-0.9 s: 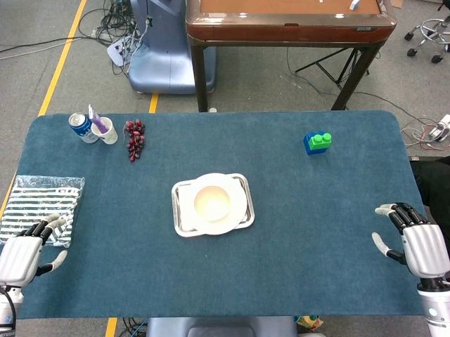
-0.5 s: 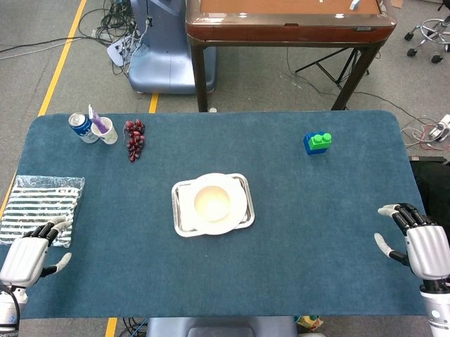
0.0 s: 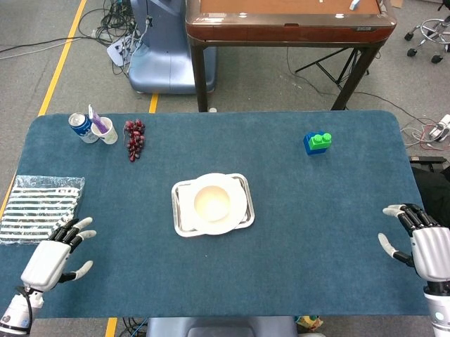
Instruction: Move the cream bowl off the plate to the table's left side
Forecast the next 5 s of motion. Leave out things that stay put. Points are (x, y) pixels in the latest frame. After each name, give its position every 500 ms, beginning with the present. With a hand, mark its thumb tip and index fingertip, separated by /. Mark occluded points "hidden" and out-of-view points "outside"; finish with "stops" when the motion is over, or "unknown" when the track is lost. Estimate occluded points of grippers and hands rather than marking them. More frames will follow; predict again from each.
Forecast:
cream bowl: (212, 204) (212, 204) (212, 204) (212, 204) (212, 204) (212, 204) (212, 204) (212, 204) (212, 204) (211, 204) (202, 202)
left robot hand: (91, 263)/(95, 233) (133, 259)/(142, 233) (174, 254)/(187, 230) (191, 242)/(202, 222) (193, 231)/(202, 212) (196, 230)/(205, 212) (199, 229)/(207, 211) (201, 227)/(207, 211) (202, 226)/(208, 212) stops
right robot hand: (380, 235)/(384, 211) (383, 235)/(387, 211) (394, 234)/(400, 210) (397, 234)/(404, 210) (398, 234)/(405, 210) (398, 235)/(405, 210) (399, 235)/(406, 210) (403, 234)/(410, 210) (406, 235)/(413, 210) stops

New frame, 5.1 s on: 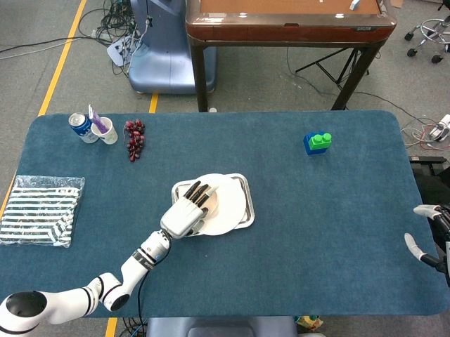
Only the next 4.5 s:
cream bowl: (200, 201) (196, 199) (183, 193) (158, 185) (139, 183) (134, 186) stops
left robot hand: (202, 223)/(207, 212) (200, 221)/(205, 211) (187, 215)/(191, 204) (162, 206)/(166, 195) (145, 203)/(149, 194) (136, 203)/(140, 192) (123, 207)/(130, 187) (100, 227)/(103, 206) (82, 250)/(83, 233) (82, 255)/(83, 238)
right robot hand: (406, 234)/(414, 210) (406, 234)/(415, 209) (409, 234)/(417, 209) (405, 234)/(413, 209) (401, 234)/(409, 209) (401, 234)/(409, 210) (399, 234)/(406, 210) (395, 234)/(401, 210) (389, 234)/(395, 210) (386, 233)/(392, 209)

